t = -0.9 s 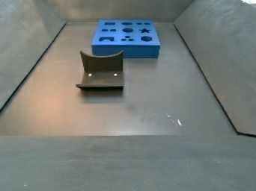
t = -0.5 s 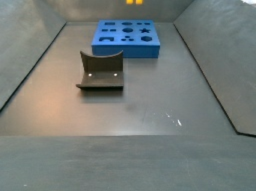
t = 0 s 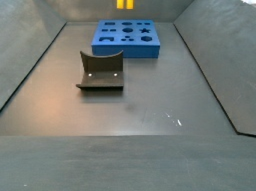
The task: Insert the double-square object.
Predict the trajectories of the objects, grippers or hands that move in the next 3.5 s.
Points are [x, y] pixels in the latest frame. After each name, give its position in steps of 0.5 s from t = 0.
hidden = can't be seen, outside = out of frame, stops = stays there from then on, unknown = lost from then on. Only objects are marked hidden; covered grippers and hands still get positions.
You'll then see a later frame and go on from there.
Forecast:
yellow double-square peg: [125, 4] [118, 6] [112, 9] [108, 11] [106, 12] [106, 13] [107, 13] [108, 14]

